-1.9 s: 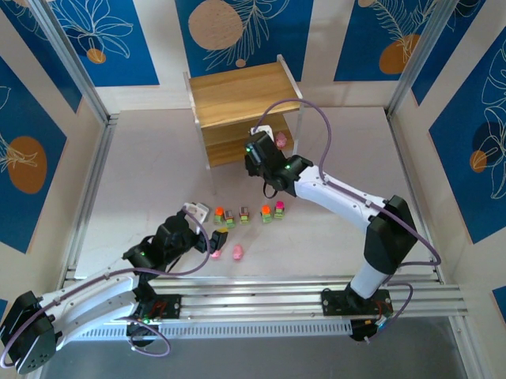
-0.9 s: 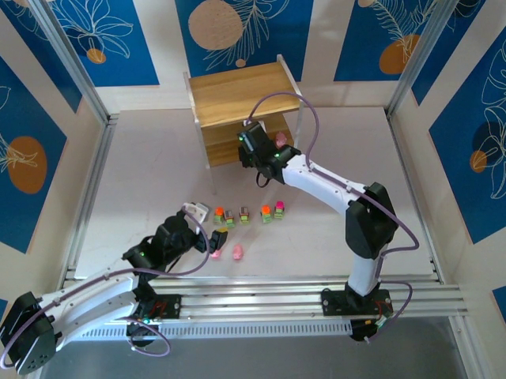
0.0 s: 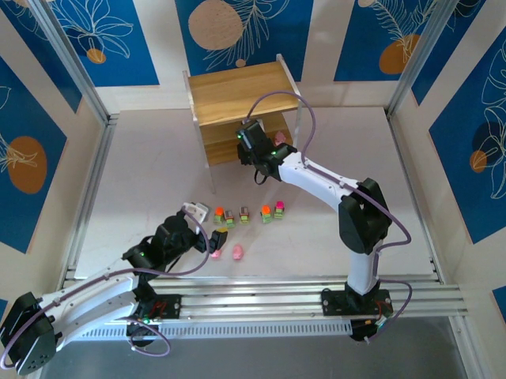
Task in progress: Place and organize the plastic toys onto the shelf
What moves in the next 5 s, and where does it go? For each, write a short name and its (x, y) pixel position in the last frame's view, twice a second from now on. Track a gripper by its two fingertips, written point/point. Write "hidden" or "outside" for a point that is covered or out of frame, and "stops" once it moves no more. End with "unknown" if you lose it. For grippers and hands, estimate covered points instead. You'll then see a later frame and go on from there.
robot's left gripper: (200, 213)/(224, 227) (200, 213)/(224, 227) (200, 213)/(224, 228) (201, 214)/(224, 228) (200, 215)/(224, 229) (200, 219)/(224, 231) (210, 229)/(236, 238) (219, 240)/(244, 243) (223, 248)/(246, 249) (226, 253)/(248, 253) (226, 253)/(246, 253)
robot's right gripper: (247, 148)/(255, 146) (245, 148)/(256, 146) (245, 151)/(258, 148) (245, 155)/(259, 152) (252, 172)/(267, 168) (274, 198)/(289, 195) (284, 210)/(299, 206) (285, 210)/(300, 206) stops

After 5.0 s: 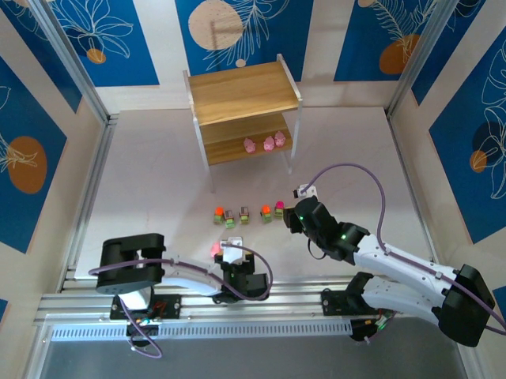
robot's left gripper: (226, 253)/(246, 253) (229, 252)/(246, 252) (230, 251)/(240, 251) (235, 248)/(241, 248) (237, 247)/(242, 247) (235, 231)/(240, 231) (231, 209)/(235, 208) (233, 182)/(238, 182) (232, 162)/(237, 161) (231, 156)/(235, 155) (232, 152)/(236, 151)

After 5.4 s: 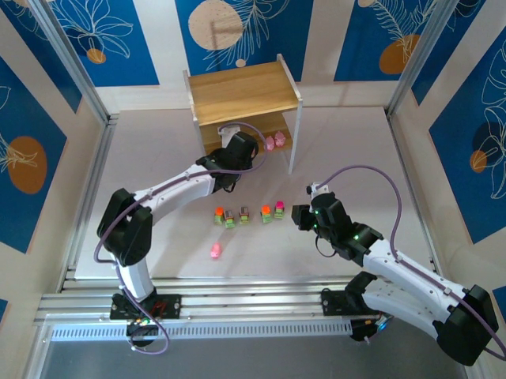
robot's left gripper: (233, 152)/(238, 151) (233, 150)/(241, 149) (230, 150)/(241, 149) (226, 154)/(240, 153) (227, 181)/(241, 181) (211, 201)/(228, 203) (207, 224)/(227, 227) (203, 237)/(224, 240) (200, 243)/(220, 246) (206, 246)/(222, 247) (209, 248)/(222, 249)
robot's right gripper: (296, 207)/(302, 206) (295, 208)/(301, 207) (294, 208)/(301, 208) (294, 208)/(301, 208) (293, 208)/(301, 207) (285, 211)/(295, 209) (277, 219)/(289, 215) (275, 221)/(286, 217) stops

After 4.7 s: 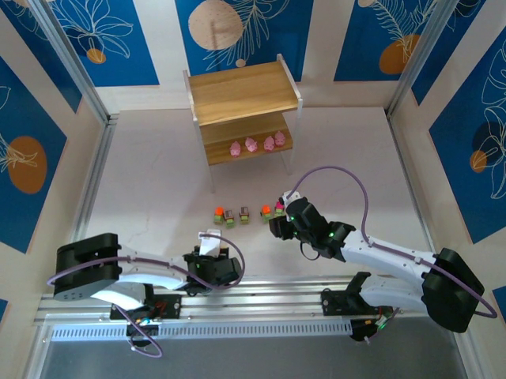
robot's left gripper: (207, 247)/(222, 248) (211, 248)/(222, 249) (212, 248)/(221, 249) (214, 247)/(220, 247) (214, 243)/(219, 243) (215, 227)/(220, 227) (215, 203)/(221, 203) (220, 180)/(225, 180) (218, 163)/(223, 162) (217, 157)/(223, 157) (218, 155)/(223, 154)

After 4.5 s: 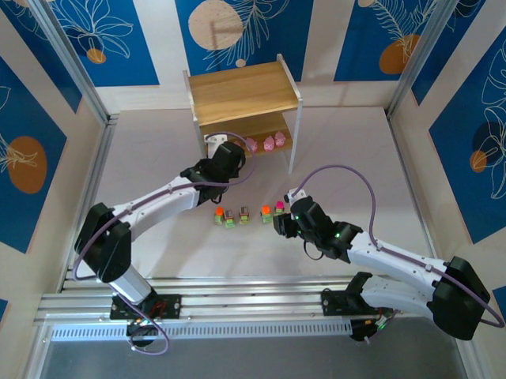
robot's left gripper: (217, 157)/(223, 157) (217, 155)/(223, 154) (218, 151)/(225, 150) (218, 150)/(228, 148) (217, 150)/(231, 148) (219, 153)/(235, 152) (216, 172)/(234, 173) (205, 194)/(226, 200) stops
robot's right gripper: (278, 217)/(290, 213) (277, 217)/(289, 213) (277, 218)/(289, 214) (276, 217)/(288, 213) (276, 218)/(288, 214) (276, 218)/(288, 214) (277, 219)/(290, 215) (278, 211)/(291, 209) stops

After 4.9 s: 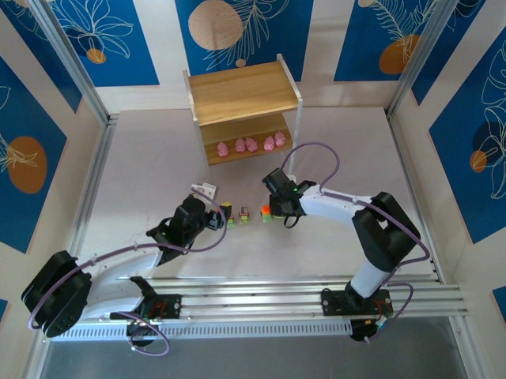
robot's right gripper: (277, 207)/(288, 207) (279, 209)/(288, 209) (281, 210)/(291, 209) (280, 210)/(290, 209) (280, 213)/(290, 212) (280, 213)/(290, 212) (280, 210)/(290, 209) (281, 210)/(290, 209) (283, 209)/(290, 208) (283, 198)/(290, 197) (282, 180)/(289, 178)

